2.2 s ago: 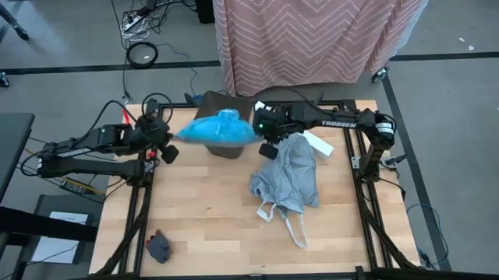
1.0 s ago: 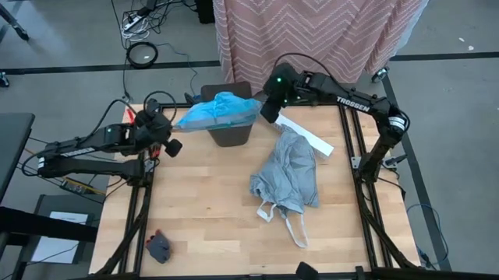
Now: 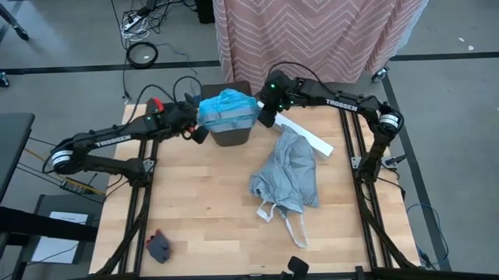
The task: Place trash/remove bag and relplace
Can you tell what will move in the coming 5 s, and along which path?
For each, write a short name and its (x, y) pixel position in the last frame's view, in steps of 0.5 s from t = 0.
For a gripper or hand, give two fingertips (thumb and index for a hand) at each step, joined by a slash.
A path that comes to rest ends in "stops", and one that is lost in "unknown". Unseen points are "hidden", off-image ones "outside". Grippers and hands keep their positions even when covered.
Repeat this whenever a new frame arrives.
hand on the right: outside outside outside outside outside outside (287, 278)/(290, 274) (285, 278)/(289, 271) (287, 274)/(290, 265) (292, 267)/(295, 257) (293, 267)/(298, 257)
robot's left gripper: (196, 119)/(196, 119) (203, 125)/(203, 126) (200, 125)/(200, 125) (202, 123)/(202, 123) (203, 124)/(203, 124) (204, 124)/(204, 124) (205, 124)/(205, 124) (205, 126)/(205, 126) (205, 126)/(205, 126) stops
robot's right gripper: (261, 112)/(264, 107) (264, 115)/(267, 109) (266, 117)/(268, 111) (267, 108)/(268, 102) (256, 110)/(257, 102) (250, 101)/(250, 91) (252, 102)/(251, 92) (247, 87)/(247, 86) (251, 78)/(251, 77) (253, 83)/(253, 83) (256, 86)/(257, 83)

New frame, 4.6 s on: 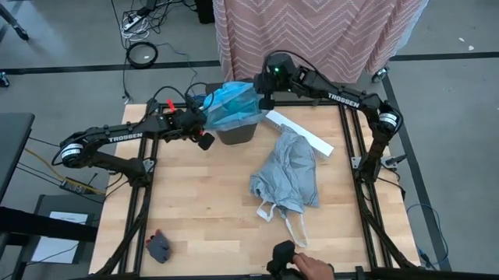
hand on the right: (294, 265)/(296, 255) (292, 268)/(298, 258) (293, 272)/(298, 263) (293, 276)/(298, 268) outside outside outside outside outside outside outside
robot's left gripper: (202, 128)/(203, 129) (202, 129)/(202, 130) (207, 124)/(208, 124) (205, 131)/(207, 134) (211, 126)/(212, 129) (212, 125)/(214, 127) (210, 128)/(212, 130) (213, 124)/(215, 127) (208, 118)/(210, 120) (210, 121)/(212, 124) (189, 119)/(196, 127)
robot's right gripper: (254, 83)/(254, 83) (254, 84)/(255, 80) (251, 82)/(252, 77) (251, 87)/(252, 81) (253, 82)/(255, 76) (243, 114)/(243, 111) (239, 125)/(239, 125) (240, 124)/(240, 124) (242, 127)/(242, 127) stops

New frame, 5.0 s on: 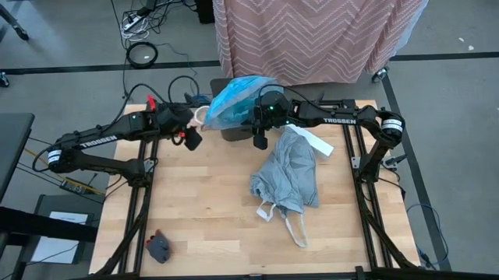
blue plastic trash bag: (238, 103) (233, 103) (233, 103) (233, 103) (233, 103) (224, 119) (218, 138) (218, 148) stops
dark gray trash bin: (237, 108) (235, 108) (235, 108) (235, 108) (235, 108) (228, 124) (224, 140) (225, 145) stops
hand on the left: outside outside outside (169, 245)/(156, 240) (189, 240)/(175, 235) outside outside outside outside outside outside
hand on the right: outside outside (320, 275)/(330, 268) (301, 237)/(315, 218) (283, 231)/(295, 217) (269, 252)/(279, 240) (266, 271)/(272, 261) (277, 267)/(281, 255) outside outside outside
robot's left gripper: (191, 120)/(198, 128) (186, 95)/(197, 99) (165, 57)/(177, 58) (182, 57)/(185, 57) (197, 62)/(197, 62) (217, 80)/(218, 80) (225, 116)/(225, 116) (206, 101)/(206, 102) (186, 90)/(186, 90) (185, 125)/(186, 128) (195, 147)/(196, 150)
robot's right gripper: (241, 130)/(242, 125) (242, 136)/(241, 130) (264, 50)/(265, 49) (272, 51)/(272, 51) (263, 56)/(263, 56) (246, 77)/(246, 77) (240, 110)/(240, 110) (251, 91)/(251, 91) (264, 96)/(264, 85) (257, 133)/(255, 118) (250, 133)/(250, 118)

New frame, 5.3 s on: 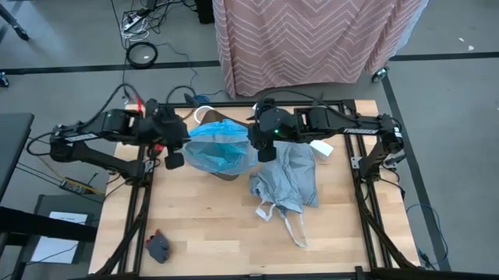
blue plastic trash bag: (219, 148) (220, 147) (221, 147) (222, 146) (223, 146) (221, 143) (220, 140) (219, 141) (216, 143) (211, 151) (208, 153)
dark gray trash bin: (225, 145) (225, 145) (225, 145) (225, 145) (225, 145) (224, 145) (223, 145) (222, 146) (218, 149) (212, 155) (209, 157)
robot's left gripper: (190, 137)/(191, 140) (191, 144)/(191, 147) (191, 140)/(191, 143) (193, 134)/(194, 140) (195, 137)/(196, 138) (199, 122)/(199, 123) (200, 107)/(200, 107) (202, 109)/(202, 109) (203, 115)/(203, 115) (193, 124)/(193, 125) (183, 120)/(183, 121)
robot's right gripper: (249, 135)/(248, 121) (249, 143)/(247, 128) (248, 142)/(246, 128) (248, 140)/(246, 125) (248, 130)/(248, 129) (248, 125)/(248, 125) (250, 116)/(250, 116) (254, 124)/(254, 124) (251, 126)/(251, 126) (252, 136)/(252, 136) (248, 142)/(248, 134)

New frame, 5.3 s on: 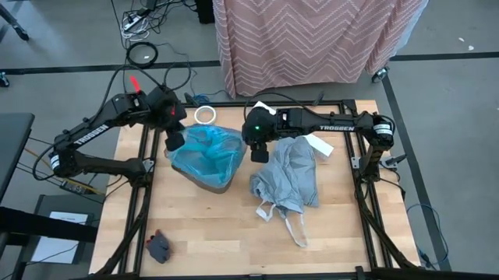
robot's left gripper: (184, 128)/(184, 128) (186, 140)/(186, 140) (188, 131)/(188, 131) (185, 130)/(185, 130) (190, 124)/(190, 124) stops
robot's right gripper: (247, 144)/(248, 133) (250, 142)/(251, 131) (244, 155)/(243, 142) (230, 118)/(233, 106) (217, 116)/(218, 105) (214, 123)/(214, 113) (212, 126)/(212, 116) (214, 117)/(214, 109) (215, 119)/(215, 111) (212, 128)/(211, 120) (210, 118)/(210, 117)

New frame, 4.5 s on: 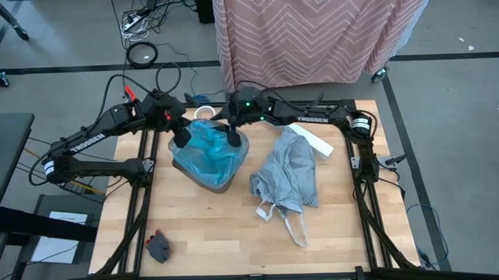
blue plastic trash bag: (209, 152) (210, 152) (212, 153) (219, 156) (224, 158) (222, 156) (222, 156) (224, 156) stops
dark gray trash bin: (210, 157) (210, 157) (211, 158) (218, 161) (225, 164) stops
robot's left gripper: (191, 123)/(191, 123) (191, 123)/(191, 123) (190, 130)/(190, 130) (198, 143)/(198, 143) (199, 149)/(200, 149) (189, 139)/(189, 140) (187, 142)/(187, 144) (189, 149)/(189, 150) (194, 155)/(194, 156) (198, 151)/(198, 152) (197, 145)/(197, 147)
robot's right gripper: (212, 128)/(211, 120) (210, 118)/(210, 117) (214, 121)/(214, 121) (222, 128)/(222, 128) (222, 131)/(222, 129) (220, 127)/(220, 118) (225, 116)/(226, 107) (231, 127)/(232, 118) (239, 131)/(240, 123) (243, 135)/(244, 128) (244, 135)/(244, 127)

